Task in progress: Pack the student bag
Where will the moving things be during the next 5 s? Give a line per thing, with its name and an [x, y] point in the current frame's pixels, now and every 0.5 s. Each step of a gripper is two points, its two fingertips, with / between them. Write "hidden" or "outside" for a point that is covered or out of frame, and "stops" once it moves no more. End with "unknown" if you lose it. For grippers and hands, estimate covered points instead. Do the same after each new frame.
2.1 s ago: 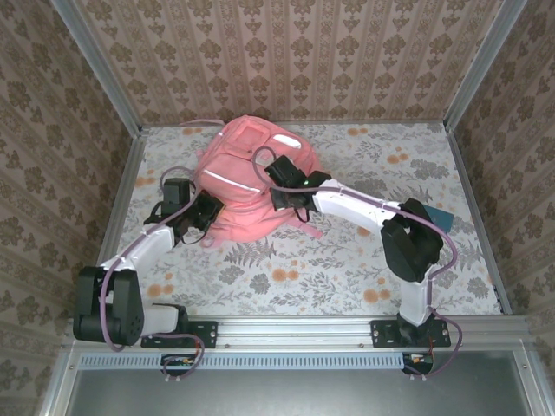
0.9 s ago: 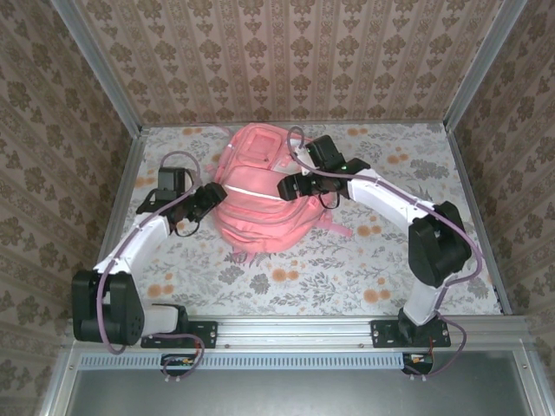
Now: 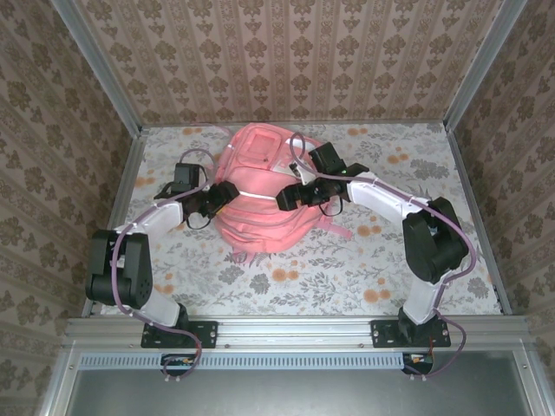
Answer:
pink backpack: [271, 188] [271, 188] [271, 188] [278, 193] [285, 198] stops
robot's left gripper: [225, 205]/[237, 195] [225, 205]/[237, 194] [226, 204]/[238, 194] [231, 200]/[238, 195] [237, 195]/[237, 195] [238, 195]/[238, 195] [236, 191]/[236, 191] [229, 192]/[241, 182] [245, 212]/[260, 209] [255, 226]/[268, 228] [261, 230]/[271, 231]
robot's right gripper: [278, 205]/[296, 201] [287, 210]/[296, 206] [291, 210]/[292, 209] [288, 224]/[288, 224] [287, 229]/[287, 229] [282, 234]/[283, 234] [271, 233]/[276, 231] [285, 206]/[301, 211] [288, 204]/[300, 213] stops

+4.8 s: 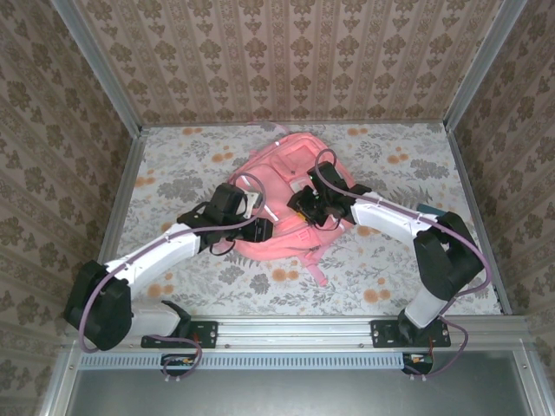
pink backpack: [290, 198] [289, 198] [287, 196] [286, 194] [291, 189] [297, 187] [305, 187] [312, 187] [315, 188] [318, 189] [320, 189]
robot's left gripper: [259, 228]/[271, 230] [263, 230]/[271, 232] [264, 232]/[267, 234] [263, 228]/[263, 228] [272, 224]/[272, 224] [291, 222]/[291, 222] [279, 220]/[279, 220] [292, 216]/[292, 216] [320, 214]/[320, 214] [308, 214]/[308, 214] [281, 211]/[281, 211]
robot's right gripper: [290, 207]/[297, 214] [289, 207]/[295, 212] [286, 205]/[295, 214] [294, 207]/[294, 207] [311, 186]/[321, 194] [308, 200]/[317, 211] [317, 204]/[319, 206] [339, 188]/[354, 203] [340, 201]/[348, 215] [343, 207]/[345, 209] [345, 205]/[346, 206]

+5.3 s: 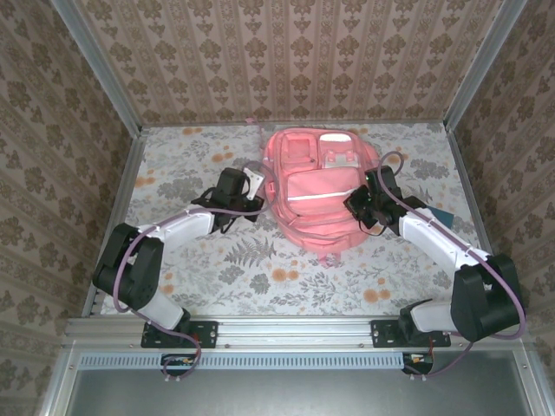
pink backpack: [320, 189] [320, 189] [320, 189] [320, 189] [314, 188] [292, 183] [284, 185] [284, 185] [284, 185] [284, 185] [279, 185]
teal wallet: [434, 218] [434, 218] [434, 218] [434, 218] [434, 218] hidden hidden [432, 219] [422, 220] [370, 218] [348, 223]
robot's left gripper: [259, 201]/[259, 201] [281, 212]/[290, 218] [289, 213]/[297, 220] [293, 220]/[293, 220] [276, 206]/[276, 206] [249, 203]/[249, 203] [228, 199]/[245, 202] [207, 191]/[235, 191] [205, 188]/[234, 186] [210, 189]/[238, 187] [215, 191]/[243, 189]
robot's right gripper: [348, 204]/[349, 206] [347, 204]/[348, 206] [347, 204]/[348, 206] [347, 204]/[348, 206] [345, 203]/[345, 204] [318, 195]/[319, 196] [313, 186]/[327, 194] [385, 185]/[409, 199] [418, 201]/[441, 219] [373, 199]/[391, 215] [335, 195]/[356, 208]

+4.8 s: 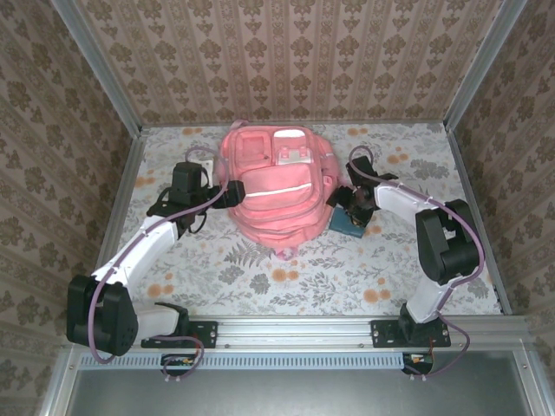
teal wallet: [348, 223] [349, 223] [345, 234] [343, 239] [341, 239] [343, 230] [345, 219] [345, 215] [343, 210] [338, 204] [333, 198]
robot's left gripper: [212, 190]/[240, 188] [224, 189]/[252, 190] [239, 189]/[267, 194] [251, 188]/[277, 197] [264, 191]/[285, 206] [266, 191]/[285, 208] [276, 196]/[285, 210] [281, 193]/[284, 199] [281, 195]/[283, 200] [280, 194]/[280, 194] [291, 182]/[291, 182]
robot's right gripper: [333, 206]/[352, 220] [338, 195]/[364, 203] [333, 220]/[358, 227] [336, 222]/[353, 226] [347, 232]/[356, 234] [350, 233]/[351, 233] [358, 212]/[358, 212] [359, 209]/[359, 209] [358, 207]/[358, 207] [355, 207]/[356, 207] [348, 198]/[348, 198]

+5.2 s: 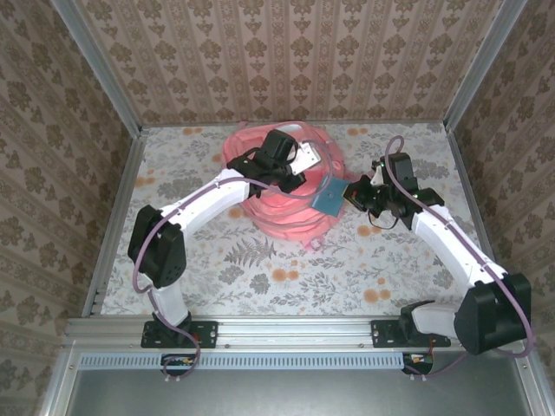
pink backpack: [286, 179] [291, 182] [295, 184] [296, 185] [297, 185] [298, 179] stops
teal wallet: [330, 196] [311, 185] [306, 182] hidden hidden hidden hidden hidden hidden hidden hidden
robot's left gripper: [300, 173]/[300, 173] [306, 168]/[306, 168] [306, 165]/[306, 165] [291, 159]/[308, 171] [247, 193]/[268, 200] [256, 194]/[270, 202] [276, 194]/[286, 204] [277, 199]/[287, 210] [280, 201]/[285, 206] [281, 205]/[281, 205] [282, 208]/[282, 208]
robot's right gripper: [344, 195]/[344, 195] [320, 183]/[321, 183] [311, 176]/[315, 183] [336, 189]/[345, 203] [326, 191]/[334, 200] [336, 183]/[339, 187] [335, 173]/[344, 183] [336, 175]/[345, 185] [336, 179]/[344, 188] [323, 197]/[332, 206] [320, 198]/[328, 206]

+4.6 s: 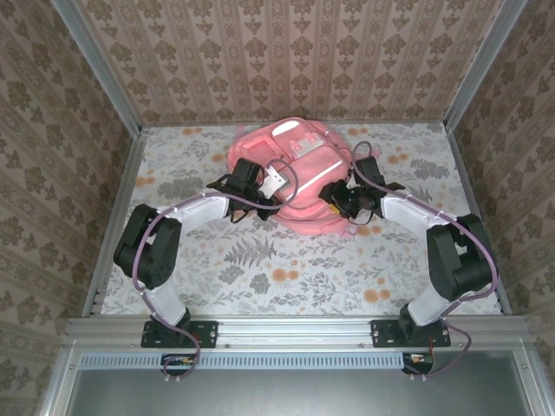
pink backpack: [296, 176] [295, 176] [294, 175] [293, 175] [292, 174] [292, 174] [292, 174] [290, 174] [282, 176] [271, 179] [271, 179]
robot's left gripper: [281, 206]/[281, 206] [284, 209]/[284, 209] [296, 213]/[296, 213] [271, 201]/[283, 206] [256, 200]/[270, 196] [260, 201]/[272, 196] [273, 201]/[280, 196] [275, 196]/[275, 196] [235, 190]/[244, 183] [227, 210]/[236, 197] [235, 203]/[239, 196]
robot's right gripper: [321, 197]/[330, 206] [320, 199]/[327, 206] [312, 201]/[318, 206] [315, 200]/[328, 203] [292, 215]/[303, 214] [292, 213]/[299, 212] [297, 212]/[297, 212] [319, 200]/[319, 200] [302, 201]/[302, 201] [265, 208]/[265, 208] [265, 208]/[265, 208]

